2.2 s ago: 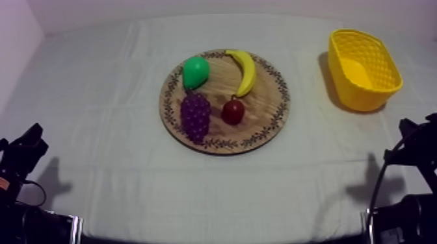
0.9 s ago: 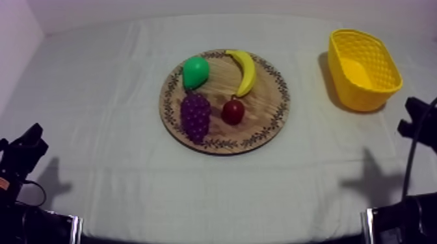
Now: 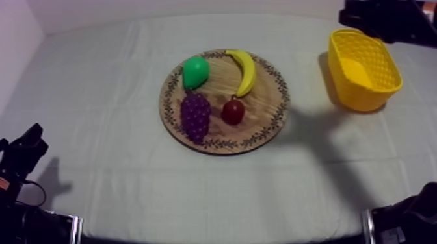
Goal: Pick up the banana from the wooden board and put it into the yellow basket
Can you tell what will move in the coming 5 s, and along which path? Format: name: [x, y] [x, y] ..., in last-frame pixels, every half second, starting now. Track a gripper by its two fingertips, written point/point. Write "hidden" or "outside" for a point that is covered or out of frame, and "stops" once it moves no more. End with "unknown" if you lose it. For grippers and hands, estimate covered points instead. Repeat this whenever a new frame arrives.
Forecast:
yellow banana: [247, 71] [247, 71] [247, 71] [247, 71] [247, 71] [247, 71] [247, 71] [247, 71] [248, 70] [258, 55] [287, 29]
robot's right gripper: [341, 19]/[342, 19] [292, 8]/[292, 8] [267, 34]/[267, 34] [258, 48]/[284, 43] [258, 49]/[288, 44] [257, 57]/[277, 53] [246, 69]/[267, 63] [242, 73]/[263, 68] [242, 75]/[258, 71] [245, 66]/[258, 63] [285, 25]/[298, 24]

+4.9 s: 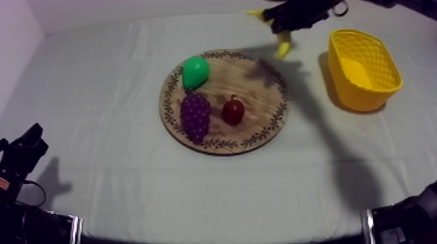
yellow banana: [277, 28] [330, 34] [372, 41] [368, 52] [361, 69] [365, 73] stops
robot's right gripper: [273, 32]/[286, 30] [338, 24]/[351, 26] [370, 42]/[382, 46] [364, 55]/[375, 59] [361, 63]/[375, 67] [373, 59]/[377, 60] [385, 65]/[386, 65] [388, 116]/[389, 116] [394, 125]/[395, 125] stops

